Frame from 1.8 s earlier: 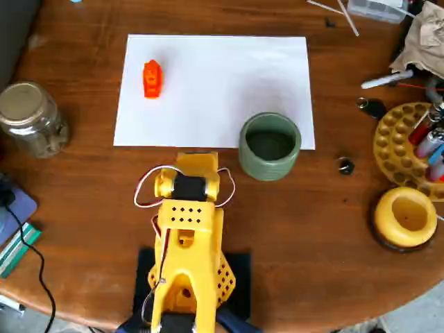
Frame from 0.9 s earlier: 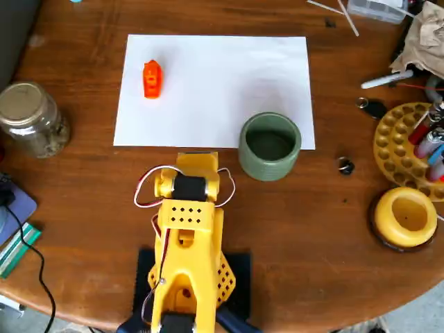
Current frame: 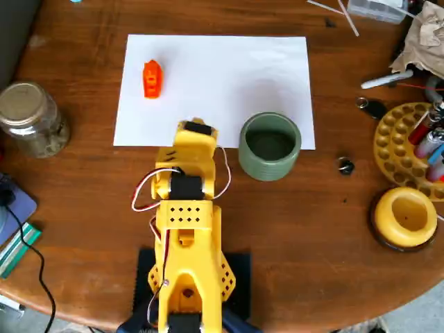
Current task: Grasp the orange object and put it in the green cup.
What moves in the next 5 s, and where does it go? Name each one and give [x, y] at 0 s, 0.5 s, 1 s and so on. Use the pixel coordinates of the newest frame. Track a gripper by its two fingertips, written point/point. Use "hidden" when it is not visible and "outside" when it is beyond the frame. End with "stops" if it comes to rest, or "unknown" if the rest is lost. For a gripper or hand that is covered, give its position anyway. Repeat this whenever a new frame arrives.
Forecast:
orange toy boat: [153, 79] [153, 79] [153, 79] [153, 79] [153, 79] [167, 72] [182, 64] [227, 80] [268, 98] [276, 119] [273, 128]
gripper: [195, 124]/[195, 124] [158, 98]/[158, 98] [145, 93]/[146, 92] [139, 82]/[158, 75] [137, 74]/[157, 68] [148, 73]/[152, 72] [174, 63]/[178, 62] [228, 78]/[233, 78] [265, 97]/[270, 98] [272, 116]/[276, 118] [270, 120]/[276, 121]

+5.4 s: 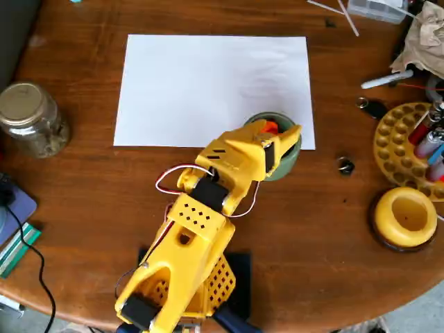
orange toy boat: [270, 136] [272, 146] stops
gripper: [268, 118]/[289, 122] [249, 104]/[249, 104] [205, 115]/[205, 115] [203, 170]/[203, 170] [207, 172]/[207, 172] stops

